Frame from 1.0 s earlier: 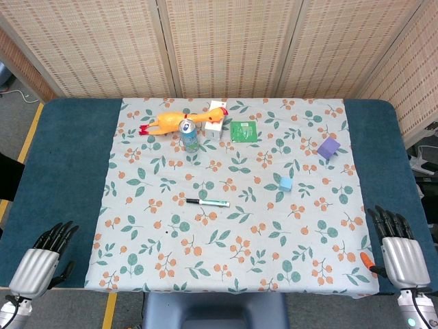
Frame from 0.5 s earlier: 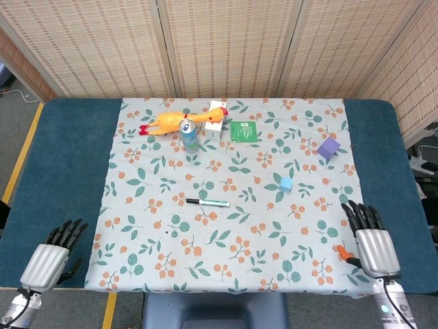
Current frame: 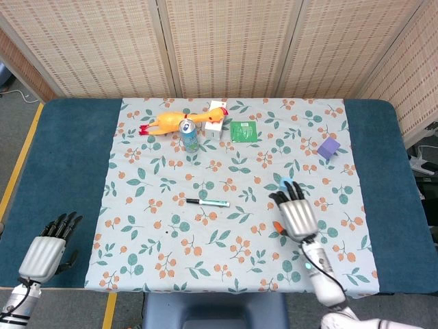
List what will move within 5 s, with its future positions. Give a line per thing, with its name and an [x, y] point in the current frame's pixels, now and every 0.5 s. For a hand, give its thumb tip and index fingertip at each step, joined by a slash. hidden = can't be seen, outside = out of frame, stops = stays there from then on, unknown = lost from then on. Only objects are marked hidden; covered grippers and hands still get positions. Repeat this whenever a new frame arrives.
white and green marker body: [209, 202] [209, 202] [209, 202] [209, 204] [209, 206] [209, 206] [214, 200] [212, 200] [199, 205] stops
black marker cap: [192, 201] [192, 201] [192, 201] [193, 202] [193, 207] [191, 208] [196, 200] [194, 201] [180, 206] stops
left robot hand: [76, 251]/[82, 217] [72, 247]/[75, 212] [68, 247]/[72, 211] [67, 246]/[72, 211] [67, 246]/[71, 211] [67, 246]/[70, 211] [82, 244]/[87, 210] [118, 231]/[126, 203] [152, 216]/[158, 196] [157, 213]/[163, 194] [160, 212]/[166, 195]
right robot hand: [274, 222]/[270, 195] [223, 212]/[216, 190] [210, 211]/[205, 191] [209, 210]/[205, 193] [208, 211]/[205, 196] [207, 210]/[204, 197] [215, 205]/[212, 190] [215, 205]/[211, 189] [203, 210]/[196, 194] stops

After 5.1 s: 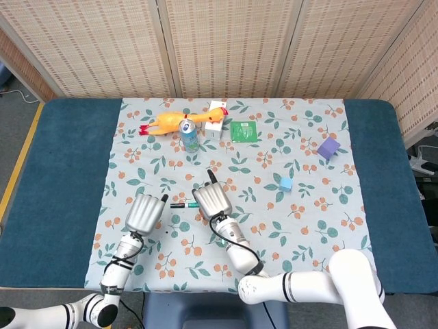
white and green marker body: [196, 205] [192, 207] [190, 207] [189, 208] [189, 208] [191, 208] [191, 207] [191, 206] [200, 206] [211, 210] [214, 212]
black marker cap: [177, 206] [173, 208] [172, 208] [171, 208] [171, 209] [172, 209] [172, 209] [172, 205] [166, 206] [162, 209] [164, 211]
left robot hand: [160, 212]/[166, 195] [165, 212]/[170, 197] [168, 212]/[173, 197] [170, 212]/[174, 197] [169, 212]/[174, 197] [171, 211]/[176, 198] [172, 211]/[175, 198] [170, 206]/[171, 196] [165, 207]/[165, 197] [158, 212]/[161, 200] [158, 217]/[164, 201]
right robot hand: [200, 210]/[194, 193] [196, 212]/[190, 195] [194, 212]/[187, 196] [193, 213]/[187, 196] [192, 213]/[186, 197] [193, 213]/[187, 196] [194, 212]/[187, 195] [195, 211]/[189, 195] [201, 211]/[195, 195] [209, 214]/[204, 194] [211, 216]/[204, 188]

